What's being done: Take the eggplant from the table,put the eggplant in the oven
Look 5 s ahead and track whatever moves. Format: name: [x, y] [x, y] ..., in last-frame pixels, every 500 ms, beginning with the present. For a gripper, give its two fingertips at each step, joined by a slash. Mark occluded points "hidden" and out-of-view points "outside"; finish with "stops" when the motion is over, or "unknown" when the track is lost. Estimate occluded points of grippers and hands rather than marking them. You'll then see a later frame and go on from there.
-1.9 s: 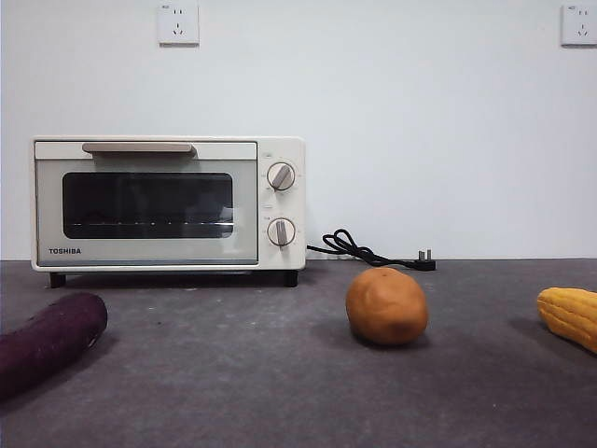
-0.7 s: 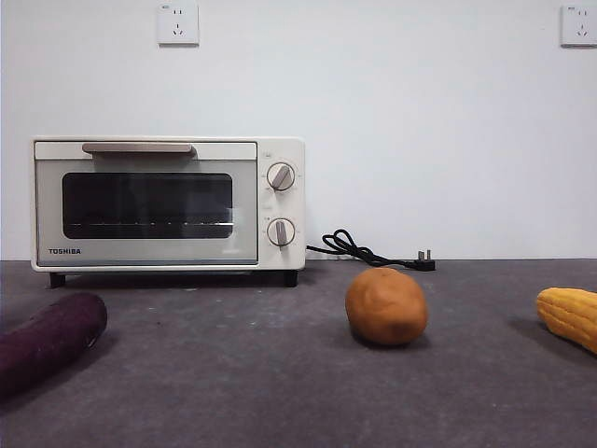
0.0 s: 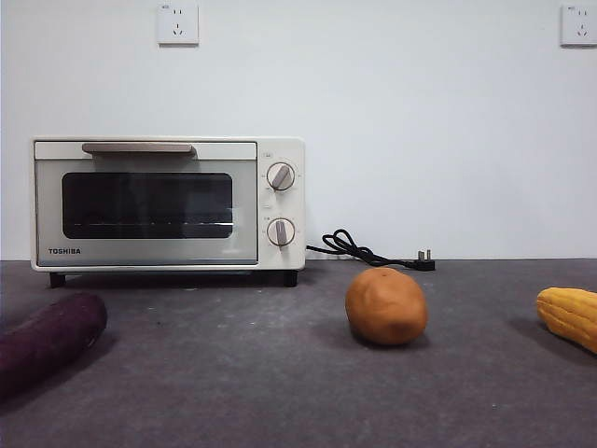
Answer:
left gripper: outside outside outside outside [111, 29]/[115, 25] [104, 107]/[107, 103] [103, 128]/[107, 124] [104, 128]/[108, 124] [106, 140]/[110, 136] [113, 143]/[117, 140] [141, 159]/[145, 155]

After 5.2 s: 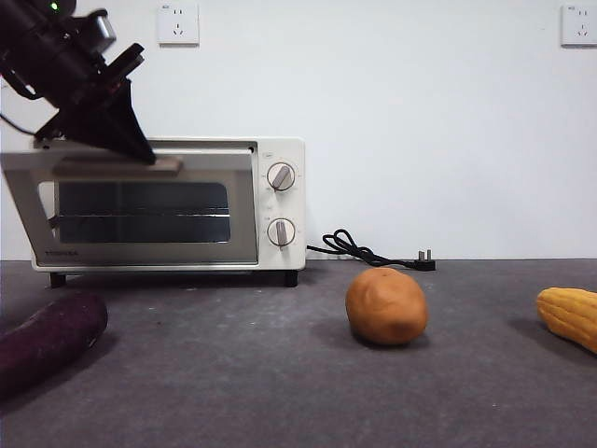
purple eggplant: [45, 343] [45, 343] [45, 343] [45, 343] [45, 343] [45, 343] [45, 343] [45, 343] [33, 342] [6, 338] hidden
oven door with glass window: [136, 207] [130, 227] [124, 263] [123, 272] stops
left gripper: [151, 164]/[156, 161] [138, 214]/[144, 210] [134, 223]/[139, 220] [133, 184]/[139, 181] [118, 45]/[122, 41] outside outside outside outside outside outside
right gripper: outside outside outside outside outside outside [133, 164]/[32, 86] [77, 334]/[0, 279] [59, 391]/[0, 366] [0, 381]/[0, 367] [14, 178]/[11, 151]

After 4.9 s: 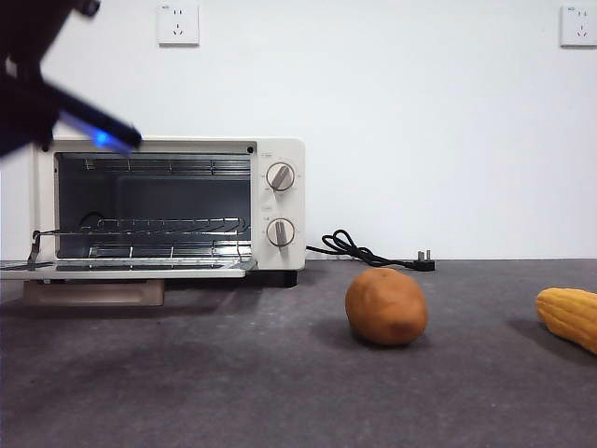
purple eggplant: hidden [122, 159] [177, 168] [181, 181] [190, 196] [180, 207] [183, 210] stops
right gripper: [0, 177]/[0, 149] [116, 186]/[92, 166] [163, 191]/[147, 171] [164, 203]/[151, 186] [183, 216]/[165, 196] [186, 220]/[156, 188] [227, 158]/[188, 131] [273, 44]/[230, 22] outside outside outside

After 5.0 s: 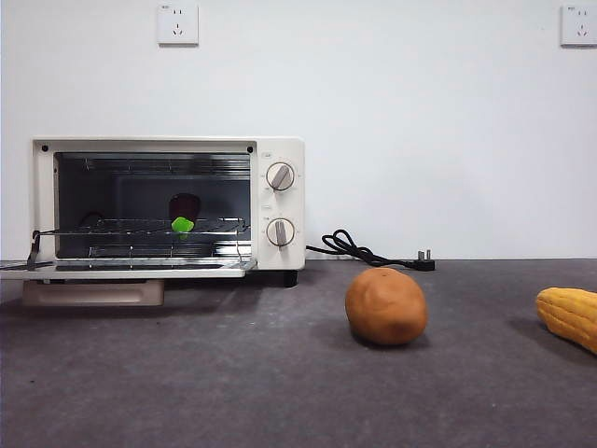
purple eggplant: [185, 210] [185, 210] [185, 210] [185, 210] [185, 210] [185, 210] [187, 207] [193, 200] stops
oven door with glass window: [123, 273] [123, 273] [123, 273] [123, 273] [123, 273] [123, 272] [126, 256] [134, 217] [143, 203] stops
left gripper: outside outside outside outside outside outside outside [23, 178]/[27, 173] [52, 185]/[55, 180] [57, 151]/[61, 147] [43, 65]/[47, 62]

